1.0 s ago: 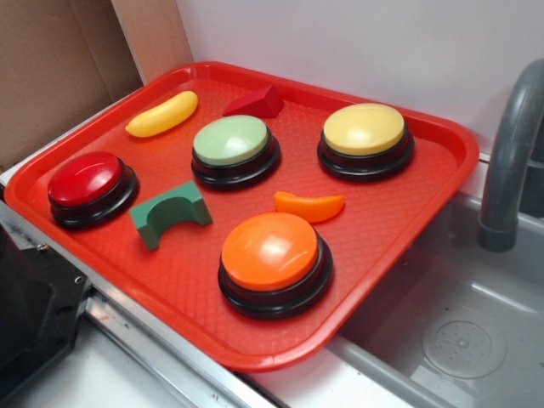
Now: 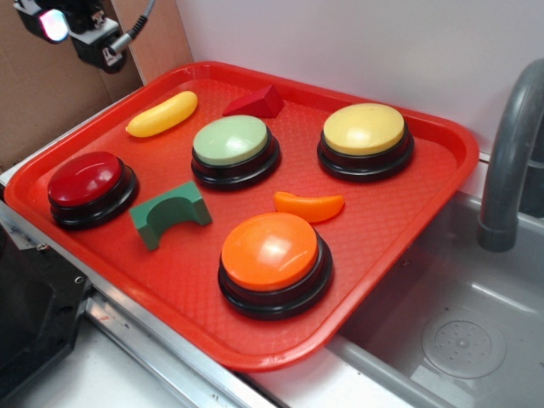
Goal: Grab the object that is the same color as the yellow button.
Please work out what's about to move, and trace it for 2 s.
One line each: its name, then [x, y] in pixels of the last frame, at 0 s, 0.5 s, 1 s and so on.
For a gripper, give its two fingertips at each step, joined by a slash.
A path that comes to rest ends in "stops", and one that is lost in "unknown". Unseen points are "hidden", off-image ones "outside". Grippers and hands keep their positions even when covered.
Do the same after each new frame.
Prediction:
yellow toy banana: [163, 116] [163, 116] [163, 116] [138, 100] [114, 85]
robot's right gripper: [54, 38]/[103, 62] [110, 73]/[150, 94] [143, 107]/[177, 124] [154, 121]/[182, 134] [135, 110]/[161, 123]

